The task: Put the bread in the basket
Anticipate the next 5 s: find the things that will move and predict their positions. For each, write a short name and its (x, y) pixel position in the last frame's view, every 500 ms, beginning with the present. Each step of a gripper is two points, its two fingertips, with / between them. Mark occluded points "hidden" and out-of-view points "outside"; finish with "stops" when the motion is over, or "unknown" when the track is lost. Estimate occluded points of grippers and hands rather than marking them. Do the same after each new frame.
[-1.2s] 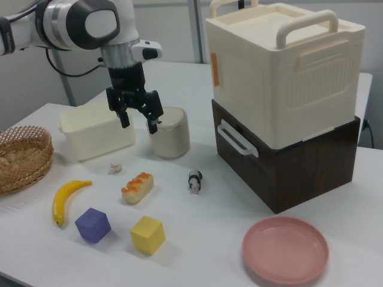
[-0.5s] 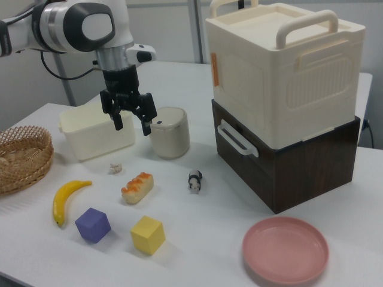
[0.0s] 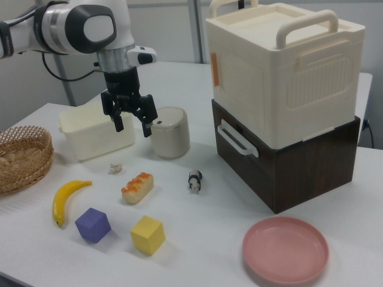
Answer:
bread with orange topping: (138, 188) (138, 188) (138, 188) (138, 188) (138, 188) (138, 188) (131, 181) (122, 170) (112, 159) (75, 156) (33, 153)
black robot gripper: (120, 131)/(147, 136) (112, 131)/(140, 136) (104, 132)/(133, 136) (103, 138)/(131, 141) (112, 155)/(139, 158) (122, 172)/(147, 175) (120, 171)/(141, 174) (112, 163)/(130, 166) (105, 154)/(118, 158) (68, 151)/(81, 155) (26, 148)/(39, 152)

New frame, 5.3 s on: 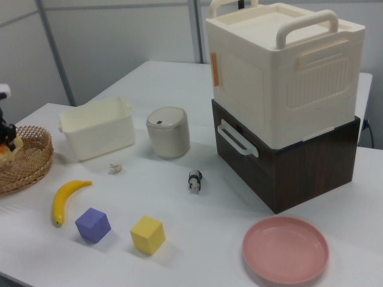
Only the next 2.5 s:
bread with orange topping: (7, 151) (9, 162) (11, 164) stops
black robot gripper: (0, 146)/(13, 150) (0, 146)/(17, 150) (32, 120)/(53, 124) (64, 109)/(88, 113) (92, 112)/(118, 117) (117, 116)/(145, 122)

